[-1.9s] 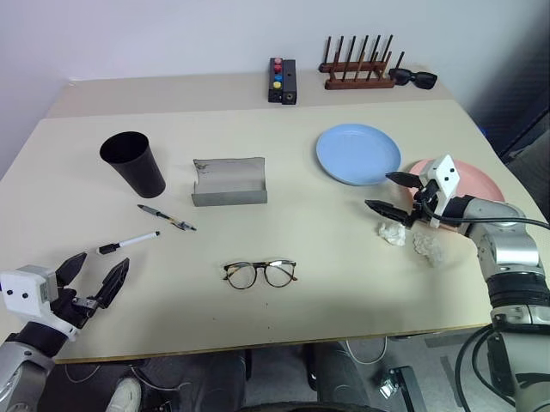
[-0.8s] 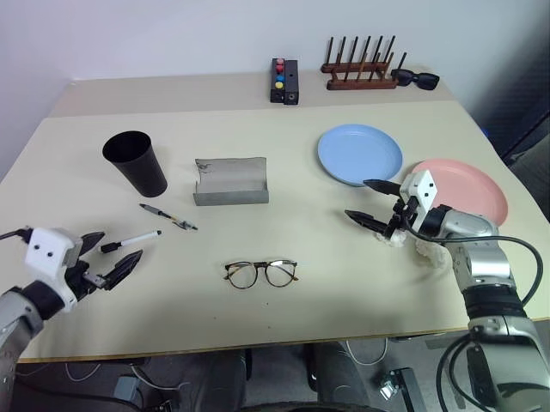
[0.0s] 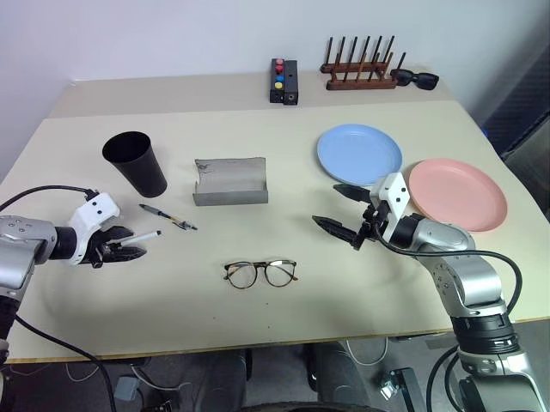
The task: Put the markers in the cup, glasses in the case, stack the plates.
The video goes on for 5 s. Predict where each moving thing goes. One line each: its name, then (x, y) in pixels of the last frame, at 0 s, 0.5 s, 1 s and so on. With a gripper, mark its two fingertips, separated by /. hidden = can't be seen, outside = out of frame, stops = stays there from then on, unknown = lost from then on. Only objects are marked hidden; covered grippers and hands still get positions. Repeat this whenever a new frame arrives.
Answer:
white marker with black cap: (129, 242) (143, 243) (102, 108) (102, 110) (102, 112) (118, 127) hidden (129, 167) stops
clear pen with gray grip: (167, 217) (167, 217) (167, 217) (167, 217) (167, 217) (167, 217) (166, 217) (162, 219) (161, 219) (157, 226) (157, 230)
blue plate: (358, 154) (358, 154) (358, 154) (358, 154) (358, 154) (358, 154) (357, 154) (352, 153) stops
crumpled white tissue: hidden hidden (392, 233) (392, 233) (392, 233) (392, 233) (391, 232) (386, 230) stops
left gripper: (134, 233)/(147, 251) (147, 235)/(151, 240) (101, 99)/(107, 101) (100, 101)/(106, 102) (99, 104)/(106, 102) (97, 107)/(117, 106) (107, 113)/(125, 115) (148, 191)/(156, 204) (167, 210)/(170, 223) (170, 219)/(173, 225) (166, 217)/(167, 237)
right gripper: (333, 186)/(312, 216) (308, 191)/(291, 226) (259, 167)/(237, 203) (254, 161)/(229, 197) (248, 155)/(222, 190) (247, 156)/(221, 190) (248, 156)/(221, 190) (253, 155)/(227, 188) (251, 157)/(225, 189) (252, 158)/(225, 190) (247, 159)/(221, 192)

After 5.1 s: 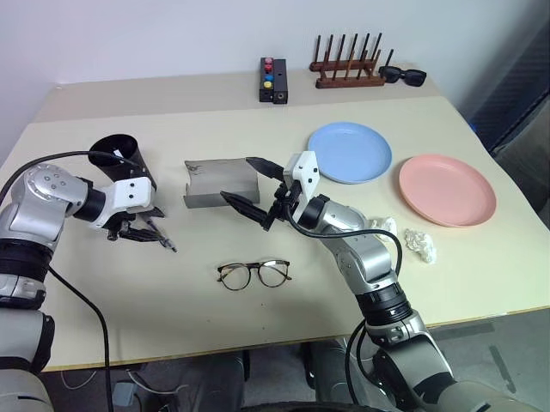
clear pen with gray grip: (157, 231) (158, 231) (150, 237) (176, 223) (95, 61) (87, 102) (100, 125) (105, 129) hidden hidden hidden
left gripper: (165, 216)/(165, 239) (151, 217)/(154, 243) (157, 233)/(160, 239) (183, 216)/(187, 221) (95, 54)/(103, 58) (84, 94)/(90, 95) (98, 124)/(105, 124) (101, 124)/(109, 124) (87, 119)/(125, 119) (185, 154)/(211, 182) (202, 190)/(212, 211)
right gripper: (246, 159)/(220, 192) (246, 159)/(220, 192) (246, 159)/(220, 192) (247, 164)/(224, 202) (239, 156)/(216, 197) (237, 148)/(212, 188) (235, 146)/(210, 186) (235, 146)/(209, 187) (235, 148)/(210, 188) (247, 154)/(224, 194) (251, 165)/(230, 205)

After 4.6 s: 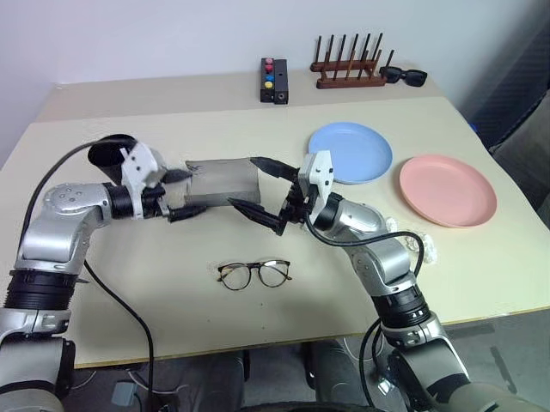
gray glasses case: (223, 183) (223, 185) (226, 192) (246, 216) (247, 218) (249, 217) stops
round tortoiseshell eyeglasses: (254, 274) (254, 274) (254, 274) (254, 274) (256, 273) (258, 273) (258, 273) (258, 273) (260, 265) (254, 240) (248, 215)
left gripper: (192, 174)/(208, 208) (204, 194)/(213, 212) (216, 213)/(220, 219) (228, 233)/(233, 243) (239, 230)/(239, 260) (253, 238)/(250, 281) (258, 249)/(255, 281) (262, 260)/(259, 281) (264, 266)/(264, 270) (258, 241)/(258, 245) (252, 215)/(252, 220)
right gripper: (250, 159)/(228, 199) (252, 166)/(230, 207) (253, 172)/(233, 213) (257, 175)/(238, 216) (286, 196)/(272, 238) (315, 219)/(306, 261) stops

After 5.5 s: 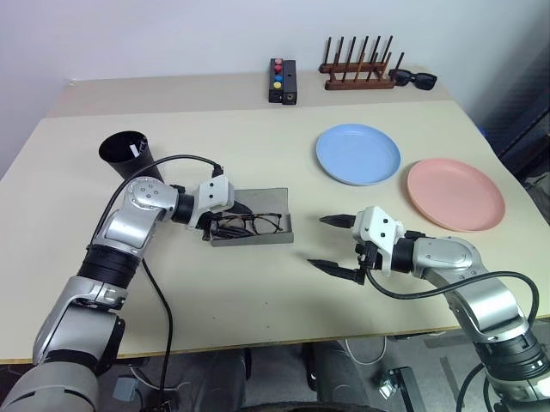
gray glasses case: (251, 217) (252, 223) (252, 226) (253, 230) stops
blue plate: (357, 154) (357, 154) (357, 154) (357, 154) (357, 154) (357, 154) (364, 143) (402, 154) (459, 185) (462, 194) (462, 194)
left gripper: (253, 213)/(254, 234) (246, 180)/(249, 197) (235, 182)/(237, 186) (243, 205)/(244, 209) (245, 192)/(247, 196) (264, 212)/(266, 217) (273, 210)/(275, 214) (282, 209)/(284, 214) (293, 210)/(295, 215) stops
right gripper: (319, 219)/(307, 259) (317, 219)/(306, 259) (315, 218)/(304, 260) (319, 210)/(306, 250) (331, 187)/(315, 223) (359, 166)/(341, 190) (354, 174)/(351, 182) (389, 181)/(387, 189) (448, 194)/(443, 203) (437, 179)/(413, 214) (394, 220)/(377, 241)

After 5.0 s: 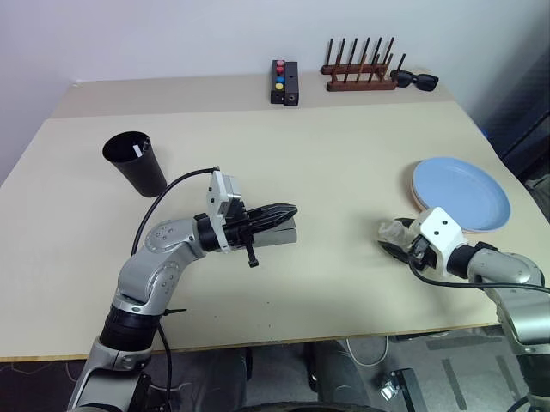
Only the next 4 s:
crumpled white tissue: (393, 233) (407, 203) (427, 194) (444, 197) (447, 197) (447, 197) (452, 191) hidden hidden
crumpled white tissue: hidden (429, 249) (428, 248) (427, 247) (426, 245) (440, 193) (473, 185) (481, 185) (486, 187)
left gripper: (296, 207)/(297, 211) (297, 210)/(299, 215) (300, 210)/(302, 214) (305, 209)/(307, 213) (306, 211)/(308, 215) (300, 213)/(302, 217) (296, 210)/(297, 215) (266, 194)/(268, 199) (246, 185)/(248, 189)
right gripper: (394, 220)/(377, 241) (407, 197)/(400, 201) (427, 203)/(413, 212) (440, 224)/(418, 241) (431, 241)/(426, 246) (447, 191)/(442, 195) (473, 188)/(455, 196) (440, 176)/(414, 194) (412, 170)/(388, 191)

